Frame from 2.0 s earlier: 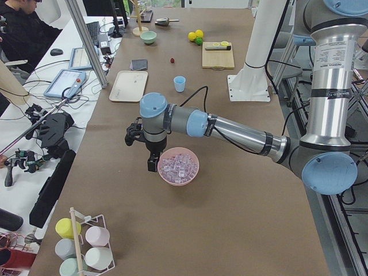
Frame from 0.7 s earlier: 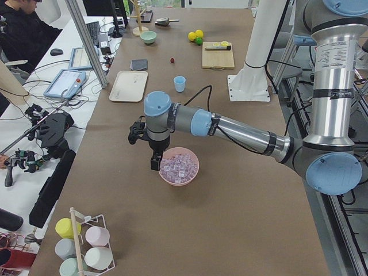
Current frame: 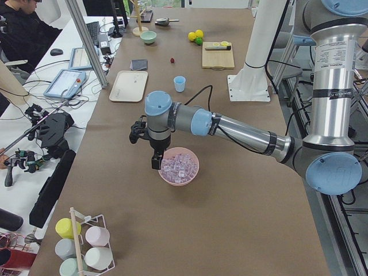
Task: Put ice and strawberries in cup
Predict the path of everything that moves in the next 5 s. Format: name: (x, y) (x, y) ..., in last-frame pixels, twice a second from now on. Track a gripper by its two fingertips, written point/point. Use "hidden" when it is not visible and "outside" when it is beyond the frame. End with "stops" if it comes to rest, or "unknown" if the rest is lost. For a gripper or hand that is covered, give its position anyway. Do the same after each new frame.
clear ice cube: (178, 177) (178, 177) (178, 177) (178, 177) (178, 177) (178, 177) (178, 177) (178, 177) (178, 177) (178, 177) (177, 168)
robot's left gripper: (158, 168)/(164, 151) (164, 167)/(166, 150) (171, 174)/(172, 157) (174, 177)/(175, 163) (176, 176)/(177, 164) (177, 177)/(178, 166) (178, 177)/(179, 166) (179, 177)/(180, 167) (179, 177)/(180, 169) (180, 176)/(180, 172) (179, 171)/(179, 167)

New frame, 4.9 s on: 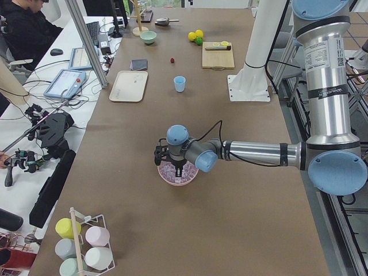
clear ice cube: (179, 176) (173, 148) (167, 121) (169, 96) (175, 79) hidden hidden hidden hidden hidden hidden
robot's left gripper: (179, 174)/(180, 170) (176, 157)/(176, 153) (165, 123)/(165, 120) (168, 93)/(167, 90) (176, 79)/(176, 76) (180, 79)/(180, 76) (179, 83)/(178, 74) (165, 101)/(168, 91) (157, 123)/(164, 113) (163, 146)/(171, 136) (176, 165)/(182, 152)
robot's right gripper: (193, 5)/(191, 2) (193, 5)/(191, 2) (193, 5)/(191, 2) (185, 7)/(183, 3) (181, 12)/(179, 8) stops

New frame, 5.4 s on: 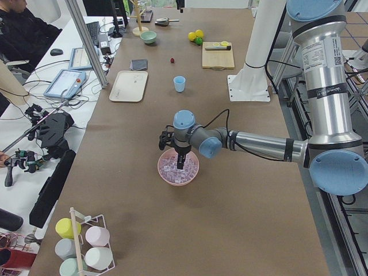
clear ice cube: (194, 169) (194, 169) (194, 169) (194, 169) (194, 169) (194, 169) (194, 168) (194, 166) (193, 164) (179, 148) (171, 122)
robot's left gripper: (181, 168)/(184, 154) (184, 169)/(185, 155) (190, 171)/(190, 158) (192, 173)/(192, 160) (192, 173)/(193, 161) (193, 171)/(193, 161) (193, 168)/(193, 163) (194, 164)/(194, 160) (194, 160)/(194, 156) (181, 150)/(181, 145) (163, 116)/(163, 113)

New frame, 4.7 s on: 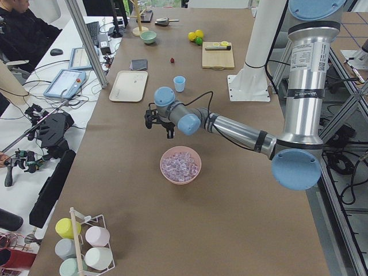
clear ice cube: (170, 137) (172, 110) (174, 85) hidden hidden hidden hidden hidden hidden hidden hidden
robot's left gripper: (172, 136)/(172, 132) (164, 104)/(164, 100) (175, 85)/(175, 82) (179, 78)/(179, 75) (180, 80)/(179, 74) (175, 89)/(176, 79) (164, 109)/(171, 99) (160, 128)/(171, 121) (164, 150)/(178, 144) (172, 169)/(184, 162) (175, 176)/(186, 169)

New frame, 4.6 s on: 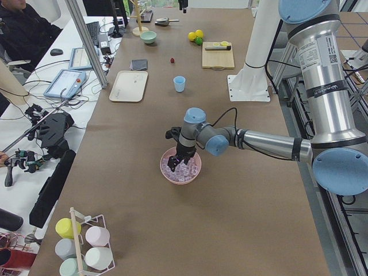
clear ice cube: (186, 178) (186, 178) (186, 178) (186, 178) (186, 179) (187, 179) (188, 178) (186, 175) (179, 157) (176, 122) (175, 95)
robot's left gripper: (172, 171)/(185, 165) (175, 176)/(186, 169) (178, 179)/(189, 171) (181, 180)/(191, 173) (183, 181)/(192, 175) (187, 185)/(193, 179) (189, 183)/(192, 181) (188, 177)/(191, 174) (176, 159)/(180, 156) (167, 120)/(169, 116) (179, 92)/(180, 89)

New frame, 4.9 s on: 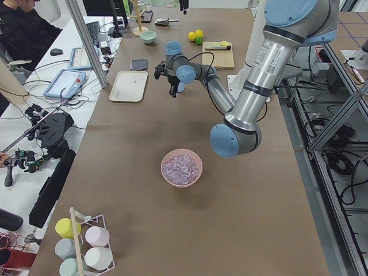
clear ice cube: (174, 97) (177, 90) (180, 83) (182, 79) (180, 80) (179, 80) hidden hidden hidden hidden hidden
robot's left gripper: (175, 97)/(176, 94) (185, 82)/(186, 79) (184, 79)/(184, 76) (184, 80)/(185, 77) (181, 79)/(182, 76) (179, 81)/(181, 74) (171, 89)/(174, 79) (167, 101)/(170, 90) stops
robot's right gripper: (186, 15)/(183, 11) (185, 15)/(182, 11) (185, 15)/(182, 11) (185, 15)/(182, 11) (185, 15)/(182, 12) (185, 16)/(182, 12) (182, 27)/(179, 23) (178, 45)/(175, 39) (176, 56)/(173, 50) (173, 60)/(171, 55) (173, 62)/(171, 57)

